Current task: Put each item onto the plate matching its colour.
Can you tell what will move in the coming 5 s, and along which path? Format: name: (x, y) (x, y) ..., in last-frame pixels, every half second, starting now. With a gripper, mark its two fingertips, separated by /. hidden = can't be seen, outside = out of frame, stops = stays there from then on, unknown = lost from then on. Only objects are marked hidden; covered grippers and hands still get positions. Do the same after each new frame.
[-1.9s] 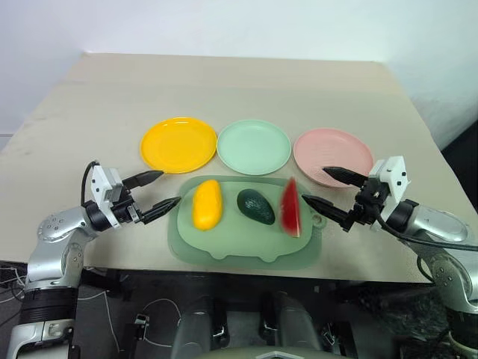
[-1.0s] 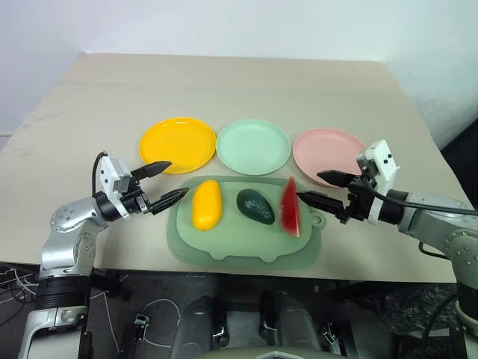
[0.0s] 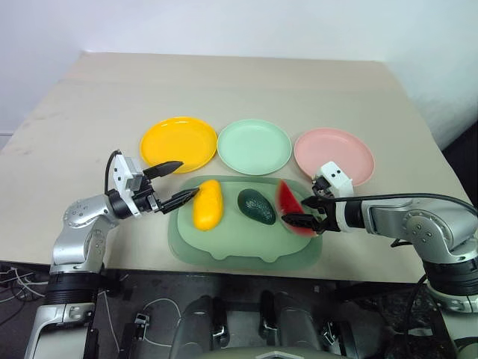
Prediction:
watermelon slice: (294, 209) (295, 205) (298, 191) (315, 205) (320, 209) (318, 206) (314, 201) (311, 195) (308, 194) (308, 194) (307, 184)
left gripper: (184, 163)/(200, 188) (180, 167)/(198, 191) (178, 167)/(195, 191) (175, 167)/(193, 191) (173, 166)/(191, 191) (173, 165)/(192, 190) (175, 164)/(193, 190) (176, 164)/(194, 189) (174, 165)/(192, 190) stops
right gripper: (300, 202)/(281, 217) (302, 195)/(286, 210) (305, 179)/(301, 184) (305, 172)/(298, 182) (321, 169)/(306, 194) (329, 177)/(315, 207) (326, 176)/(313, 208) (322, 175)/(312, 208) (315, 173)/(306, 207) (310, 175)/(303, 207) (311, 169)/(303, 198)

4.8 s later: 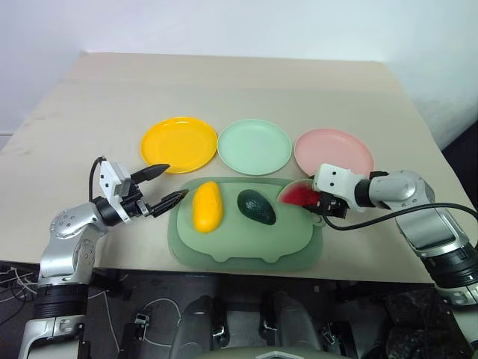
watermelon slice: (305, 193) (309, 171) (313, 149) (329, 147) (331, 155) (331, 155) (334, 153) (336, 156) (336, 156) (336, 156) hidden
dark green avocado: (255, 206) (255, 206) (255, 206) (254, 206) (252, 206) (252, 206) (253, 206) (255, 206) (255, 206) (255, 196) (253, 171)
right gripper: (308, 177)/(302, 206) (315, 157)/(304, 185) (321, 136)/(306, 164) (330, 138)/(320, 156) (334, 133)/(319, 153) (328, 132)/(304, 156) (310, 161)/(292, 185) (299, 174)/(282, 199) (276, 179)/(259, 205) (263, 172)/(247, 195) (257, 152)/(242, 174)

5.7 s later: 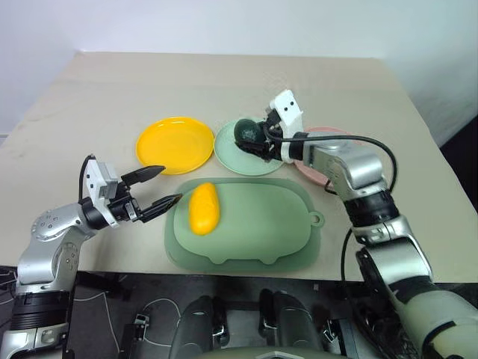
dark green avocado: (251, 135) (253, 136) (254, 139) (257, 143) (260, 144) (266, 144) stops
yellow mango: (204, 209) (201, 209) (198, 210) (197, 210) (197, 210) (204, 208) (205, 207) (205, 207) (205, 207) (187, 172) (179, 153)
left gripper: (166, 168)/(183, 194) (157, 168)/(177, 195) (147, 169)/(170, 195) (146, 162)/(171, 187) (156, 166)/(178, 191) (170, 177)/(192, 200) (182, 182)/(203, 202) (193, 186)/(213, 201) (205, 190)/(223, 201) (182, 155)/(202, 162) (172, 136)/(192, 140)
right gripper: (249, 125)/(235, 143) (246, 121)/(231, 140) (241, 117)/(223, 139) (264, 131)/(245, 155) (285, 159)/(270, 188) (280, 175)/(267, 206) (284, 178)/(269, 207) (291, 178)/(275, 206) (298, 177)/(280, 204) (297, 174)/(279, 201) (297, 170)/(278, 197)

